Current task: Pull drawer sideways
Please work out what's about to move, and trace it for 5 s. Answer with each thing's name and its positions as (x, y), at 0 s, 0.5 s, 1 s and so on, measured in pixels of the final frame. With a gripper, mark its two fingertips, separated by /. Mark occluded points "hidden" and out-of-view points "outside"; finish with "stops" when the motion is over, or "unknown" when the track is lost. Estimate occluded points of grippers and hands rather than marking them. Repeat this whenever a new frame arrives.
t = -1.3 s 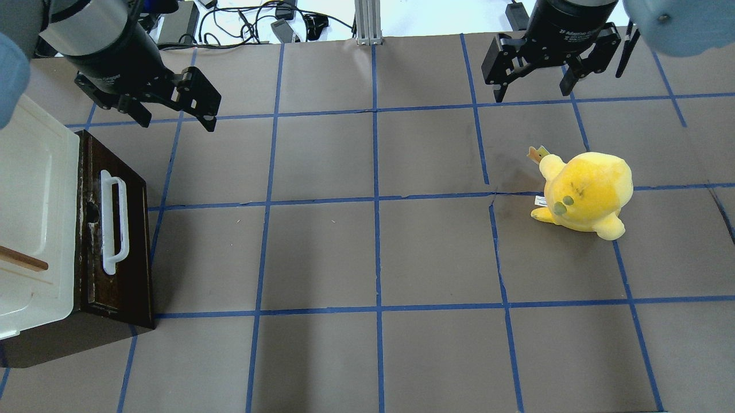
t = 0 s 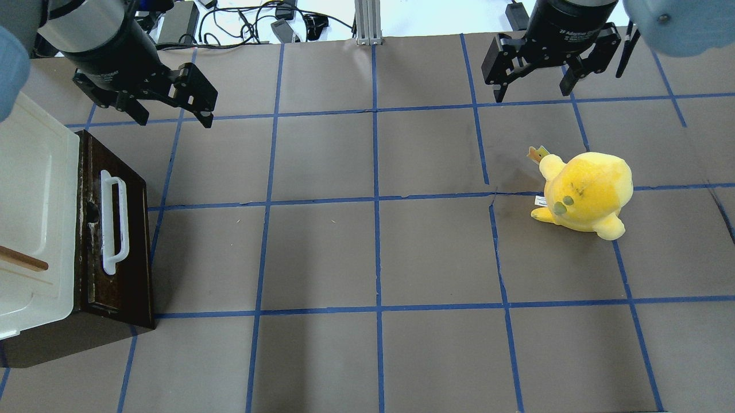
robot's left gripper: (150, 121)/(209, 123) (150, 126)/(208, 127) (149, 150)/(205, 152) (143, 184)/(196, 188) (142, 194)/(183, 201) (128, 192)/(170, 201) (119, 197)/(161, 204) (119, 208)/(160, 214) (115, 208)/(157, 214) (118, 211)/(155, 216) (117, 214)/(150, 218)

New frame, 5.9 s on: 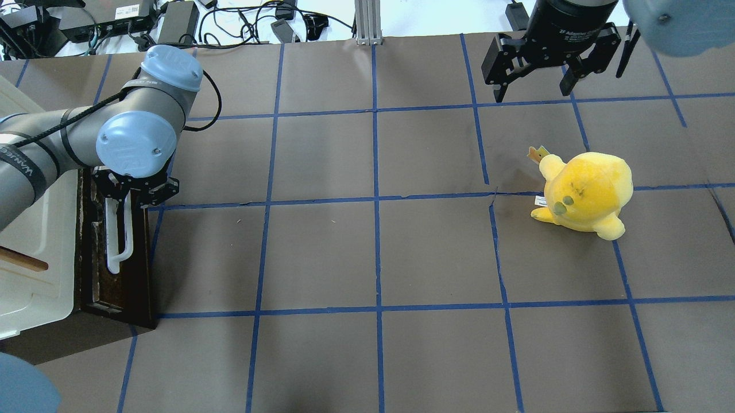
wooden drawer with white handle: (70, 232) (69, 232) (71, 232) (75, 231) (82, 229) (89, 227) (95, 225) (97, 225) stops
robot's left gripper: (120, 212)/(136, 215) (121, 212)/(131, 214) (121, 211)/(131, 212) (126, 210)/(136, 212) (134, 209)/(143, 210) (142, 205)/(151, 206) (147, 199)/(157, 200) (151, 197)/(161, 198) (153, 197)/(162, 198) (154, 196)/(163, 197) (161, 192)/(164, 192)

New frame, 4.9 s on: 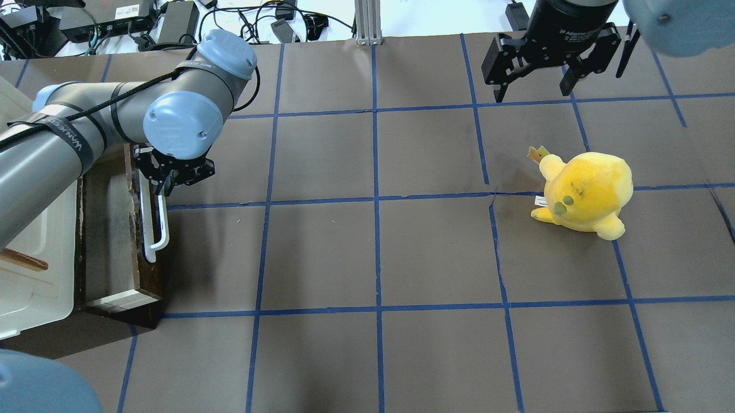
robot's left gripper: (158, 192)/(164, 193) (165, 189)/(166, 189) (157, 187)/(177, 191) (148, 190)/(193, 198) (153, 195)/(187, 201) (153, 201)/(186, 207) (155, 203)/(181, 208) (156, 203)/(175, 206) (147, 205)/(165, 208) (155, 205)/(164, 206) (158, 203)/(168, 205)

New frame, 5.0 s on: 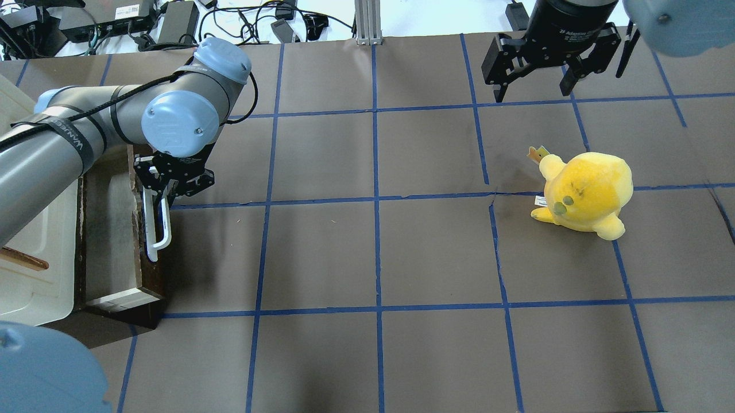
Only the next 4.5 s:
wooden drawer with white handle: (105, 225) (112, 223) (118, 221) (122, 220) (126, 219) stops
robot's left gripper: (159, 203)/(168, 204) (166, 200)/(175, 201) (172, 198)/(181, 200) (176, 196)/(185, 198) (182, 195)/(190, 197) (185, 196)/(195, 197) (174, 180)/(208, 186) (175, 143)/(230, 150) (163, 115)/(225, 118) (139, 107)/(200, 113)

